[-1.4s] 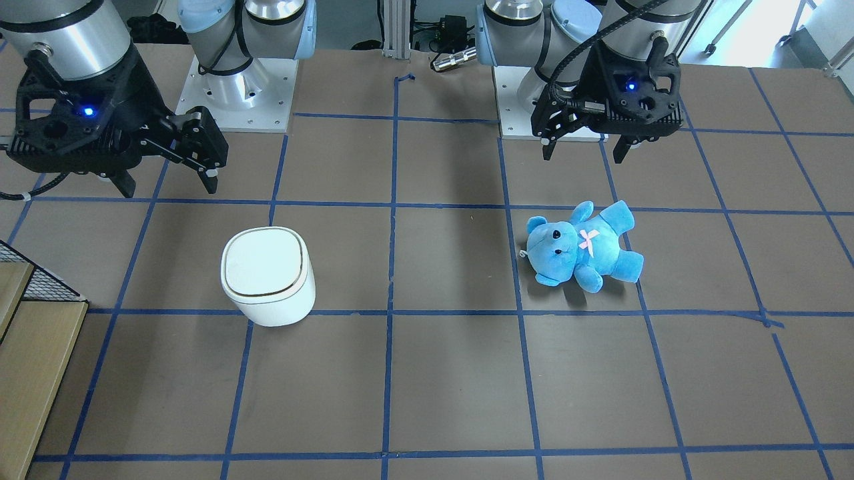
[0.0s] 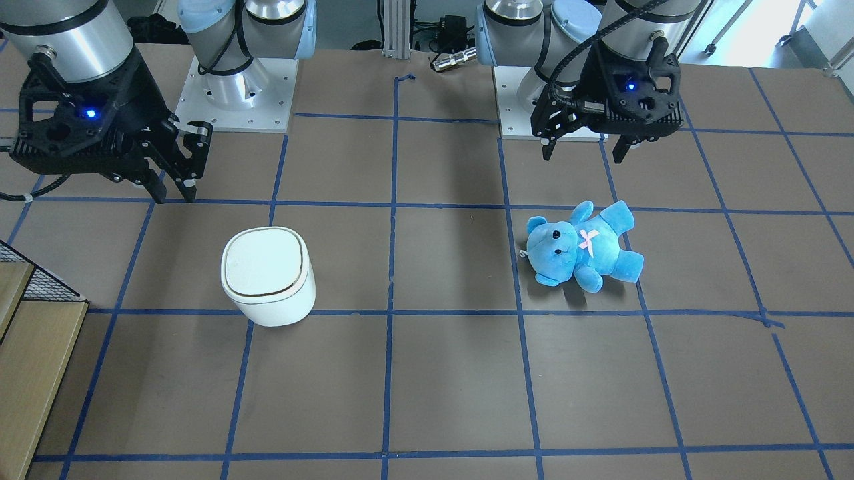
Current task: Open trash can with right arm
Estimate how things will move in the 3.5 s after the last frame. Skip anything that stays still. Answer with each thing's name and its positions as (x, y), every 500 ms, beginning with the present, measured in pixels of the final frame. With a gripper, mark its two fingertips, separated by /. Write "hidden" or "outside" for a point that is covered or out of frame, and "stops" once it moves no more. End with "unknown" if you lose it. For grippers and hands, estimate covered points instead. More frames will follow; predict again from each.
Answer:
white trash can lid: (263, 260) (263, 260) (263, 260) (263, 260) (263, 261) (267, 256) (271, 250) (275, 244)
robot's right gripper: (198, 194)/(154, 195) (182, 200)/(182, 200) (206, 242)/(206, 242) (229, 262)/(228, 262) (236, 264)/(235, 264) (238, 265)/(238, 265) (233, 247)/(207, 246) (206, 203)/(132, 199)

